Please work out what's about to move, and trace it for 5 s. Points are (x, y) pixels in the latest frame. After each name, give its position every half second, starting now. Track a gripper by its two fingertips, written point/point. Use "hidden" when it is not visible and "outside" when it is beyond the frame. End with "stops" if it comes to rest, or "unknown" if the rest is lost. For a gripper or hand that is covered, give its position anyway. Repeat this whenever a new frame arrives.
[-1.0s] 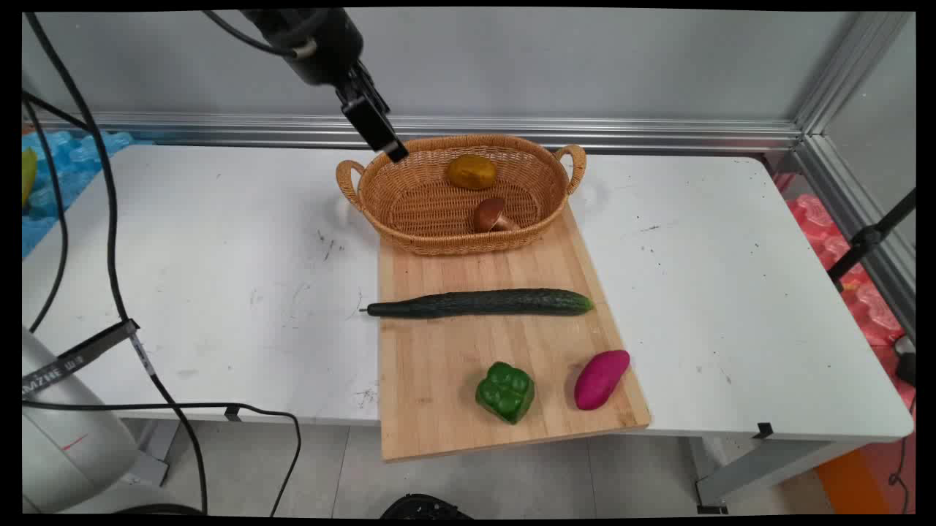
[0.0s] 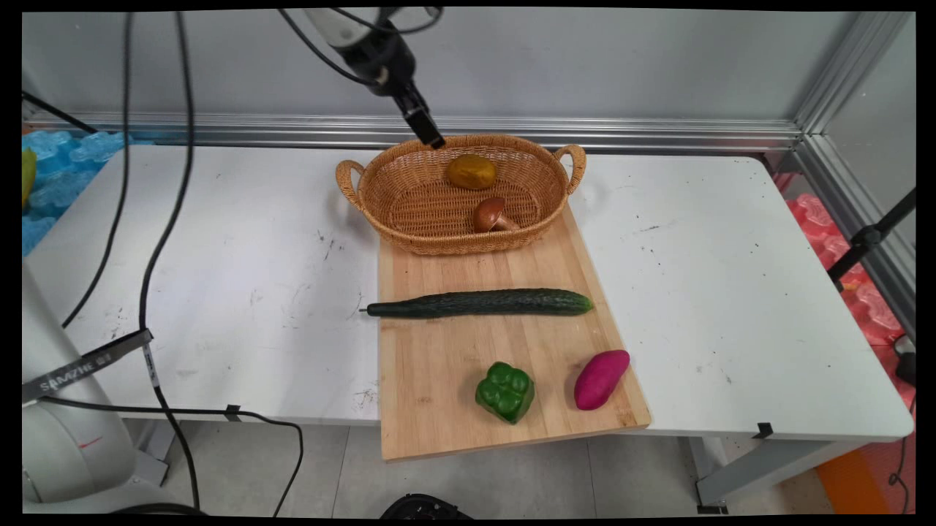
yellow-brown potato: (471, 172) (471, 172) (471, 172) (471, 172) (469, 171) (465, 163) (458, 156) (448, 173) (435, 207) (417, 259) (418, 298)
black two-finger gripper: (440, 146)/(434, 134) (465, 167)/(459, 150) (478, 190)/(472, 167) (481, 197)/(475, 169) (478, 193)/(473, 169) (474, 183)/(470, 162) (469, 178)/(469, 156) (456, 197)/(464, 172) (438, 235)/(454, 209) (418, 288)/(440, 261) (418, 329)/(438, 300)

